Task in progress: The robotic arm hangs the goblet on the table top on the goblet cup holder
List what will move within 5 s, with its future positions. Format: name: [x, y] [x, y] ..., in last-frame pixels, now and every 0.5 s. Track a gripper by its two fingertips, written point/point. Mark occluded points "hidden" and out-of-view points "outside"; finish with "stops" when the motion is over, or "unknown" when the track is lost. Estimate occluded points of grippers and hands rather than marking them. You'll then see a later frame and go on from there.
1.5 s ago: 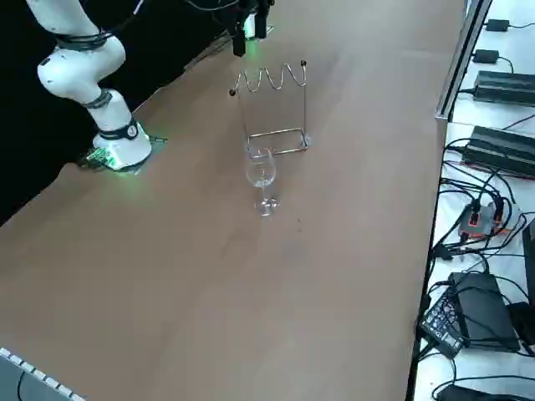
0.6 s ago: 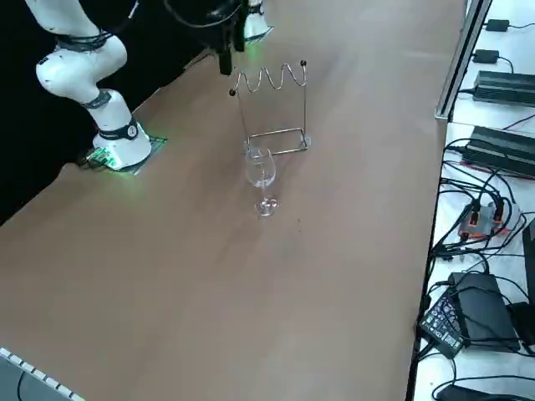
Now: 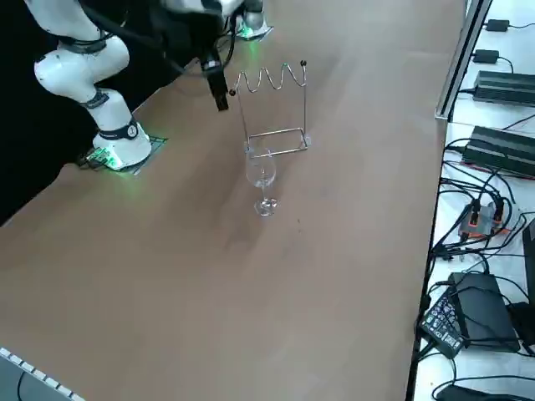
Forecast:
black robot gripper: [223, 109]/[220, 81] [232, 143]/[224, 113] [241, 176]/[229, 145] [250, 203]/[234, 171] [255, 209]/[238, 181] [261, 216]/[243, 190] [266, 220]/[247, 197] [268, 218]/[248, 197] [271, 215]/[250, 195] [276, 211]/[253, 193] [278, 208]/[255, 192]

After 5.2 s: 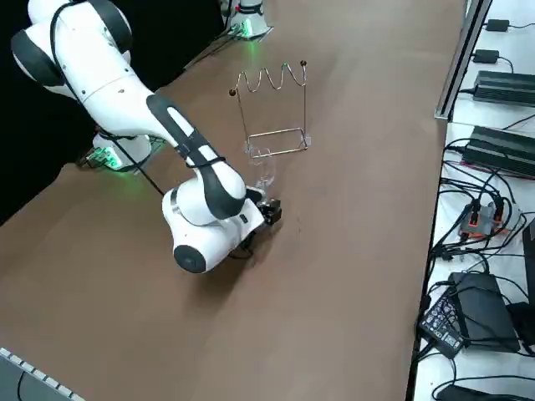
clear glass goblet: [262, 178] [262, 178] [262, 178] [262, 178] [262, 178] [262, 179] [263, 179] [263, 177] [264, 175] [269, 174] [273, 173]
black robot gripper: [278, 208]/[255, 191] [280, 207]/[256, 190] [280, 204]/[258, 190] [275, 200]/[262, 192] [273, 199]/[264, 194] [271, 199]/[265, 195] [270, 200]/[265, 197] [270, 202]/[265, 198] [271, 203]/[266, 199] [266, 202]/[262, 196] [262, 201]/[258, 194]

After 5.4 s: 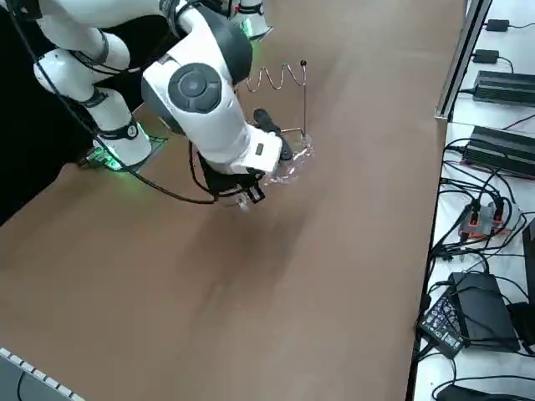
clear glass goblet: [277, 172] [274, 170] [261, 153] [253, 139] [247, 126] [242, 115] [246, 111] [253, 109] [260, 107] stops
black robot gripper: [258, 200]/[255, 192] [247, 188]/[245, 180] [228, 163]/[229, 156] [219, 142]/[222, 136] [214, 123]/[218, 117] [213, 107]/[217, 102] [221, 102]/[225, 98] [229, 98]/[233, 94] [237, 94]/[241, 90] [241, 93]/[245, 89] [244, 92]/[248, 88]

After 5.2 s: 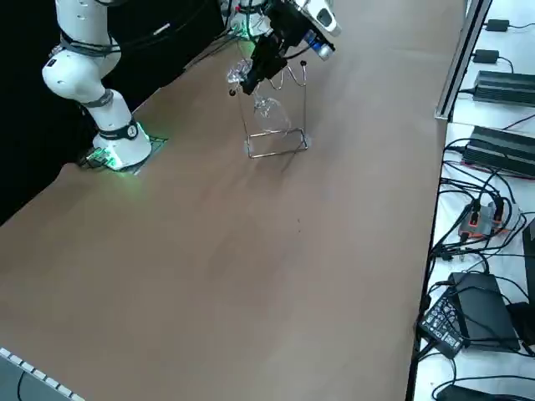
clear glass goblet: [262, 104] [267, 106] [275, 101] [276, 97] [269, 101] [262, 104] [258, 109] [255, 114] [261, 111] [269, 111] [277, 110]
black robot gripper: [246, 92]/[249, 88] [251, 92]/[255, 88] [258, 88]/[262, 84] [259, 85]/[262, 81] [252, 90]/[255, 85] [244, 94]/[248, 89] [240, 100]/[243, 95] [236, 105]/[239, 100] [242, 102]/[246, 97] [252, 103]/[255, 98] [261, 103]/[264, 98]

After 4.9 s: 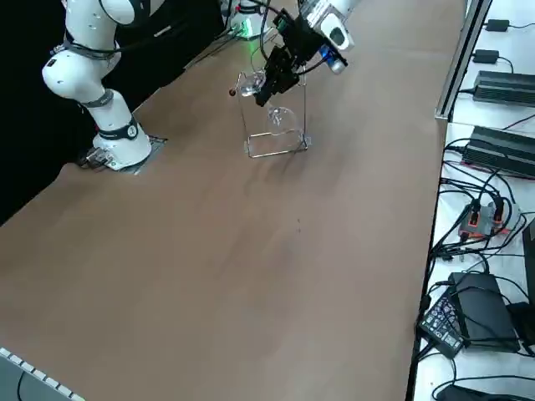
clear glass goblet: [275, 111] [284, 106] [294, 102] [299, 100] [299, 100] [300, 101] [293, 99] [295, 95] [298, 93] stops
black robot gripper: [259, 104]/[262, 99] [269, 99]/[271, 94] [278, 93]/[280, 89] [283, 91]/[286, 86] [284, 92]/[287, 87] [285, 93]/[288, 88] [280, 88]/[283, 84] [281, 84]/[284, 80] [284, 83]/[287, 79] stops

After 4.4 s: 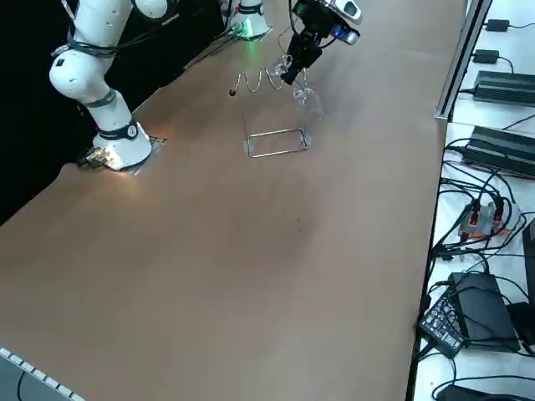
clear glass goblet: [301, 92] [301, 92] [300, 92] [300, 93] [298, 96] [298, 93] [298, 90] [296, 90] [294, 93] [292, 96] [290, 96]

